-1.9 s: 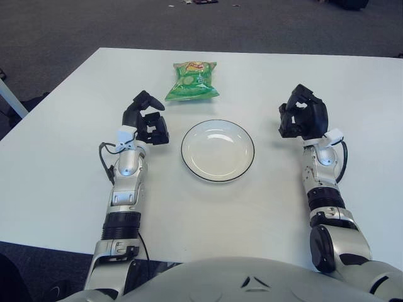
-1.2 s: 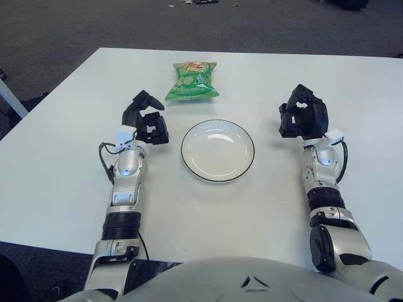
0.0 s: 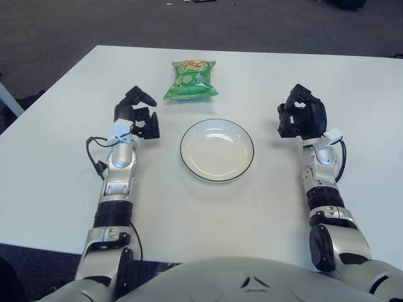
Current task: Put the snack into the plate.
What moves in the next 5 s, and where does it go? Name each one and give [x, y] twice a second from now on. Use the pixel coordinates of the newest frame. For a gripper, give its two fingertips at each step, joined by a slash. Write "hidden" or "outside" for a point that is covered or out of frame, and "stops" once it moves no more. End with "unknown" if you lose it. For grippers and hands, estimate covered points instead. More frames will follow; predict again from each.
left gripper: [155, 113]/[156, 105] [156, 100]/[156, 91] [157, 90]/[159, 81] [158, 77]/[160, 68] [163, 74]/[164, 62] [173, 82]/[180, 57] [171, 90]/[197, 49] [175, 93]/[201, 53] [179, 96]/[198, 65] [178, 94]/[192, 68] [178, 93]/[188, 72]

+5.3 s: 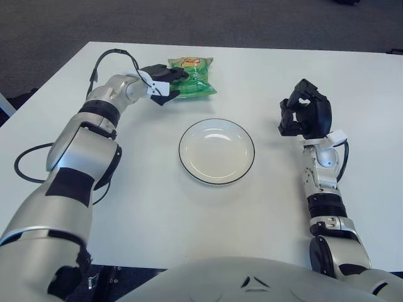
green chip bag: [190, 79] [190, 79] [189, 86] [188, 95] stops
left gripper: [179, 93]/[188, 75] [176, 98]/[186, 82] [171, 106]/[186, 90] [160, 118]/[182, 100] [152, 126]/[179, 102] [150, 128]/[176, 99] [152, 121]/[179, 90] [154, 112]/[183, 79] [156, 105]/[191, 73] [163, 102]/[203, 72] [167, 105]/[209, 83]

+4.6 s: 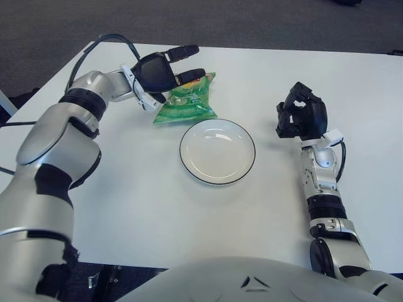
green chip bag: [188, 98] [187, 98] [186, 98] [184, 98] [179, 96] [174, 94] [168, 93] [162, 91] [160, 90] [162, 81] [179, 79]
left gripper: [165, 101]/[205, 72] [167, 106]/[209, 86] [169, 110]/[214, 100] [171, 115]/[218, 113] [176, 115]/[212, 112] [179, 114]/[207, 110] [179, 111]/[202, 105] [176, 107]/[195, 98] [172, 102]/[188, 85] [169, 90]/[184, 62] [178, 89]/[199, 57]

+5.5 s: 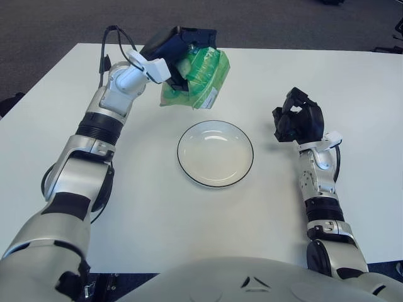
green chip bag: [195, 77] [202, 98] [210, 120] [210, 125] [212, 129] [217, 130] [219, 133] [221, 136] [219, 137] [217, 139] [217, 136]
left gripper: [187, 89]/[213, 52] [189, 109]/[226, 83] [191, 128]/[239, 113] [193, 133]/[239, 123] [197, 138]/[240, 131] [203, 140]/[244, 133] [207, 149]/[251, 141] [209, 157]/[258, 148] [205, 160]/[259, 146] [200, 162]/[259, 144] [193, 157]/[260, 135]

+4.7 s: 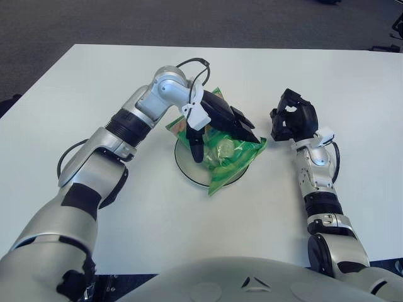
left gripper: [198, 162]/[260, 143] [191, 153]/[260, 129] [187, 142]/[258, 111] [187, 132]/[257, 93] [182, 125]/[249, 80] [166, 118]/[218, 68] [158, 109]/[185, 60] [148, 91]/[167, 70] [149, 89]/[165, 90] [150, 101]/[161, 108] [153, 110]/[161, 118]
right gripper: [277, 116]/[278, 112] [280, 114]/[281, 110] [278, 116]/[279, 111] [278, 116]/[279, 111] [277, 116]/[278, 111] [278, 116]/[279, 111] [280, 114]/[281, 110] [283, 112]/[284, 109] stops

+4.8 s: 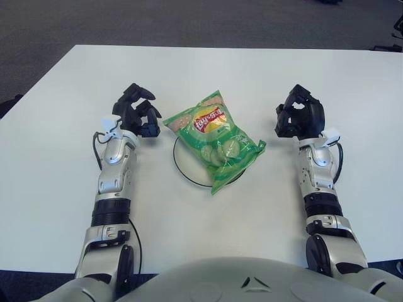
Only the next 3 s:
right gripper: [283, 111]/[285, 108] [280, 113]/[282, 109] [279, 114]/[280, 110] [278, 115]/[279, 111] stops

